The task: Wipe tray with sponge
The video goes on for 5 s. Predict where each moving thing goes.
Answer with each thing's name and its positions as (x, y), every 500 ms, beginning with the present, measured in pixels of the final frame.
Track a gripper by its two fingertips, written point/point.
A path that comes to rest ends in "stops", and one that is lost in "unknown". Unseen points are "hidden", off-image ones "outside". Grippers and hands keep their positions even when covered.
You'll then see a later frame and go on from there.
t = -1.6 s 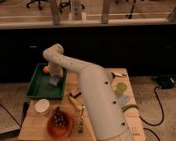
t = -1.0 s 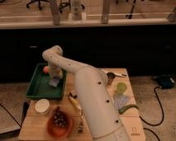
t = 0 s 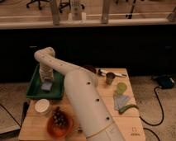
blue-grey sponge: (47, 85) (51, 85) (55, 84) (49, 83) (45, 85) (50, 87) (55, 84) (52, 83) (47, 87) (52, 89) (51, 87)
robot's right gripper: (47, 83)/(46, 83) (52, 84)/(51, 85) (56, 81)/(54, 81) (49, 80)/(48, 80) (46, 83)/(44, 83) (50, 84)/(49, 85) (55, 81)/(54, 82) (52, 80)/(50, 80) (47, 84)/(46, 84) (52, 88)/(51, 88) (56, 83)/(54, 83)

